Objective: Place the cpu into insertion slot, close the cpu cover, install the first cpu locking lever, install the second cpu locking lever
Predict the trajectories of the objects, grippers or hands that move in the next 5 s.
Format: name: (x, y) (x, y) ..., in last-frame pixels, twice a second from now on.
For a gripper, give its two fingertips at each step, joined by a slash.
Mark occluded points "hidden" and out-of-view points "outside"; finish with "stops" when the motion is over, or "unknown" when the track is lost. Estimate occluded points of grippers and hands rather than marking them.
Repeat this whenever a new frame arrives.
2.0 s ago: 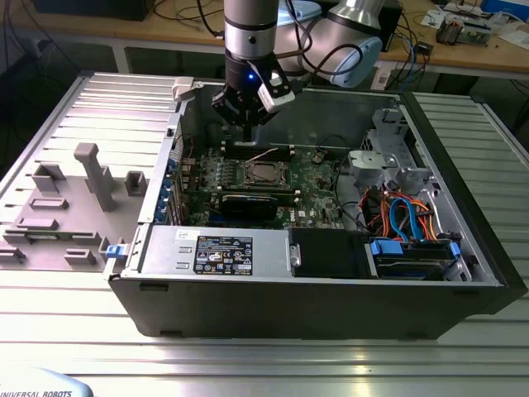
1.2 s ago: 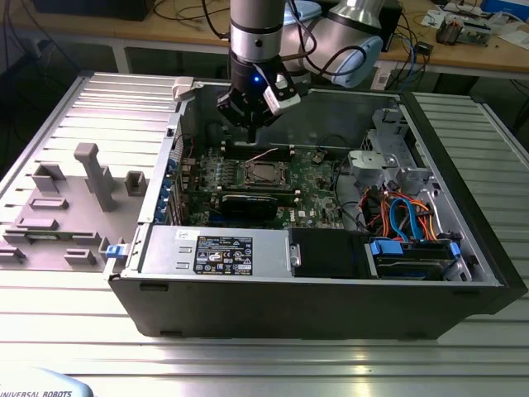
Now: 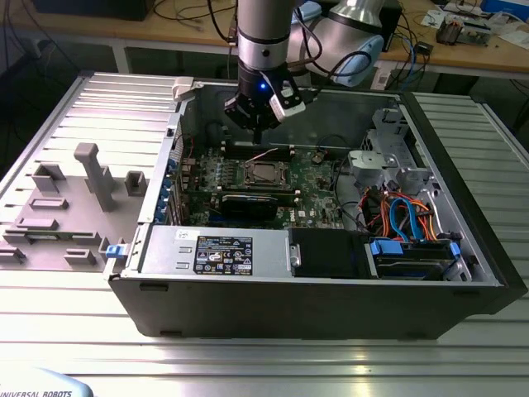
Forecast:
gripper: (258, 142)/(257, 142) (261, 147)/(261, 147) (263, 149)/(263, 149) (264, 150)/(264, 150) (266, 151)/(266, 151) (268, 151)/(268, 151) (273, 159)/(273, 159) (273, 160)/(273, 160) (273, 162)/(272, 162) (273, 161)/(273, 161) (273, 157)/(273, 157)

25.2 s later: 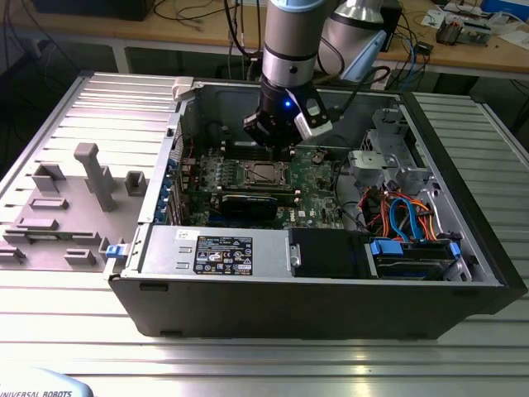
gripper: (275, 159)/(275, 159) (275, 161)/(275, 161) (275, 168)/(275, 168) (270, 169)/(270, 169) (269, 174)/(269, 174) (268, 175)/(268, 175) (268, 175)/(268, 175) (263, 177)/(263, 177) (260, 178)/(259, 178) stops

